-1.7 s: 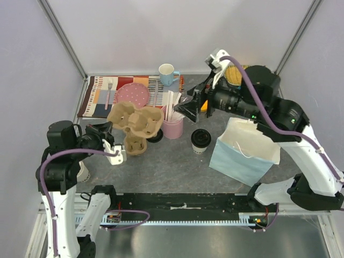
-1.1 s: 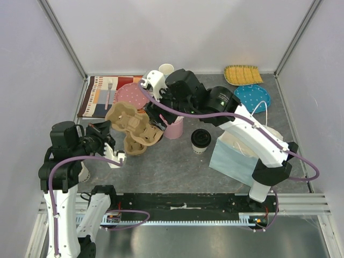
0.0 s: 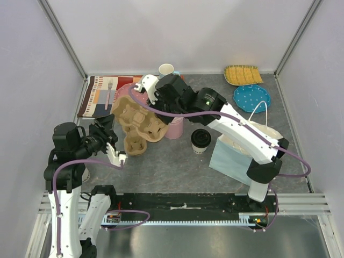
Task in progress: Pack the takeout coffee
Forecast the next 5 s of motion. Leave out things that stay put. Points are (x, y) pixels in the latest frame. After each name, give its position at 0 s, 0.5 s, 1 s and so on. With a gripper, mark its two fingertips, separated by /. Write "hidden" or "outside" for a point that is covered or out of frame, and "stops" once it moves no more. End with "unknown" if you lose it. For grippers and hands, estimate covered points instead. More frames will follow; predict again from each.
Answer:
brown cardboard cup carrier: (140, 119) (185, 89) (230, 59) (247, 57) (252, 61) (256, 61) (258, 60) (237, 61) (201, 86) (175, 119) (170, 130)
light blue paper bag: (245, 152) (245, 152) (245, 152) (245, 152) (245, 152) (246, 155) (235, 160) (207, 158) (185, 152) (175, 151) (172, 153)
robot's left gripper: (114, 116)/(114, 121) (110, 93)/(117, 110) (169, 116)/(169, 132) (223, 130)/(217, 147) (231, 139)/(225, 151) (231, 158)/(230, 159) (224, 159)/(224, 159) (182, 167)/(182, 167) (165, 159)/(165, 159) (157, 162)/(157, 162) (155, 164)/(155, 164)
robot's right gripper: (157, 114)/(157, 114) (185, 88)/(185, 88) (245, 66)/(245, 66) (262, 73)/(262, 73) (266, 74)/(266, 74) (270, 75)/(270, 75) (273, 74)/(273, 74) (258, 71)/(258, 71) (211, 88)/(211, 88) (192, 117)/(192, 117) (185, 126)/(185, 126)

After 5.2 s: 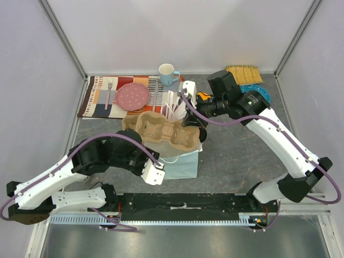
brown cardboard cup carrier: (168, 131) (174, 135) (173, 140) (172, 144) (171, 146) (171, 146) (171, 145) (172, 145) (172, 145) (171, 144) (167, 145)
robot's left gripper: (156, 156)/(153, 168) (150, 149)/(147, 160) (138, 115)/(142, 120) (151, 123)/(155, 127) (155, 127)/(158, 131) (149, 127)/(151, 130) (144, 127)/(145, 128) (143, 127)/(144, 129) (143, 130)/(145, 134) (139, 132)/(140, 134) (144, 124)/(146, 131)
robot's right gripper: (182, 124)/(182, 124) (188, 125)/(188, 125) (186, 130)/(186, 130) (184, 134)/(184, 134) (184, 137)/(184, 137) (185, 138)/(185, 138) (186, 137)/(186, 137) (186, 137)/(186, 137) (183, 135)/(183, 135) stops

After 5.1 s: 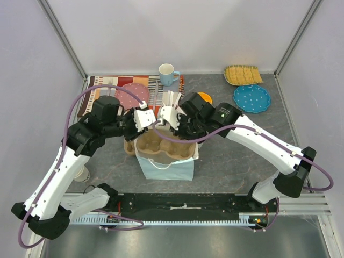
brown cardboard cup carrier: (166, 146) (164, 146) (163, 148) (162, 149) (162, 151) (164, 152) (165, 155) (163, 158) (163, 160) (163, 161) (163, 163)
light blue paper bag: (167, 154) (165, 154) (164, 156) (163, 158) (163, 159) (163, 159) (164, 159) (161, 159) stops
robot's left gripper: (145, 122)/(148, 130) (149, 126)/(150, 130) (151, 130)/(151, 130) (152, 129)/(152, 130) (150, 122)/(153, 129) (146, 127)/(150, 135) (139, 125)/(144, 133) (140, 132)/(143, 138) (144, 135)/(144, 135) stops
robot's right gripper: (180, 137)/(180, 137) (179, 136)/(179, 136) (175, 136)/(175, 136) (175, 137)/(175, 137) (175, 138)/(175, 138) (174, 138)/(174, 138) (178, 145)/(178, 145) (175, 149)/(175, 149) (174, 152)/(174, 152) (175, 157)/(175, 154) (168, 159)/(170, 143)

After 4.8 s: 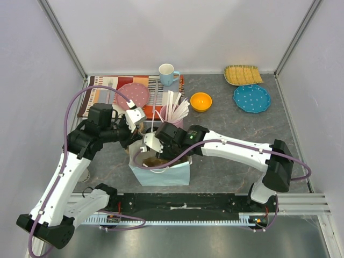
robot's left gripper: (143, 137)/(143, 137) (143, 137)/(143, 137) (143, 135)/(143, 135) (144, 136)/(144, 136) (140, 141)/(140, 141) (132, 142)/(132, 142) (133, 142)/(133, 142) stops
robot's right gripper: (172, 157)/(173, 149) (165, 160)/(168, 139) (158, 153)/(166, 133) (157, 120)/(174, 101) (203, 102)/(222, 103) (201, 126)/(213, 125) (201, 130)/(207, 130) (202, 130)/(207, 129) (204, 130)/(210, 129) (202, 132)/(207, 132) (202, 133)/(206, 133)

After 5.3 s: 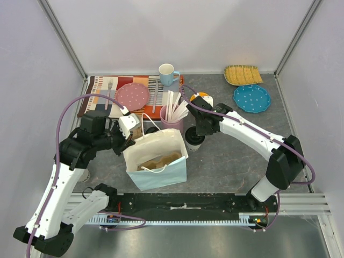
white coffee cup with black lid: (195, 139) (193, 133) (191, 125) (189, 116) (176, 126) (160, 141) (160, 152) (165, 158) (170, 162) (174, 164) (174, 164)
robot's right gripper: (202, 134)/(204, 134) (203, 132)/(203, 132) (207, 117)/(207, 117) (209, 108)/(209, 108) (179, 117)/(179, 117) (172, 128)/(172, 128) (167, 141)/(167, 141) (170, 148)/(170, 148) (175, 155)/(175, 155) (177, 158)/(177, 158) (178, 156)/(178, 156)

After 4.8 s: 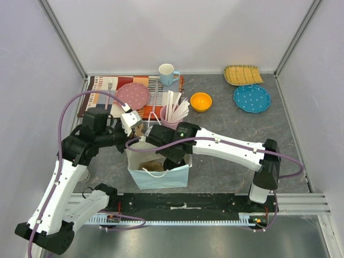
brown cardboard cup carrier: (161, 168) (161, 166) (161, 164) (161, 164) (162, 163) (164, 161) (165, 160) (165, 159) (164, 159) (162, 163) (159, 167)
light blue paper bag: (159, 162) (159, 161) (159, 160) (158, 160) (159, 158) (160, 155) (160, 155) (160, 156) (160, 157) (157, 160) (153, 163)
white coffee cup with black lid: (174, 164) (174, 163) (173, 162) (170, 162) (171, 163) (173, 162) (174, 162) (173, 160) (170, 156) (169, 162) (168, 171)
robot's left gripper: (139, 140)/(139, 140) (139, 139)/(139, 139) (140, 139)/(140, 139) (140, 139)/(140, 139) (141, 138)/(141, 138) (142, 135)/(142, 135) (143, 133)/(143, 133) (143, 132)/(143, 132) (141, 141)/(141, 141) (140, 142)/(140, 142) (138, 147)/(138, 147)
robot's right gripper: (178, 156)/(178, 156) (178, 155)/(178, 154) (177, 156)/(181, 151) (176, 156)/(182, 146) (169, 155)/(178, 143) (164, 155)/(174, 142) (161, 155)/(172, 142) (159, 155)/(170, 141) (150, 137)/(163, 125) (151, 147)/(161, 136) (158, 169)/(167, 158)

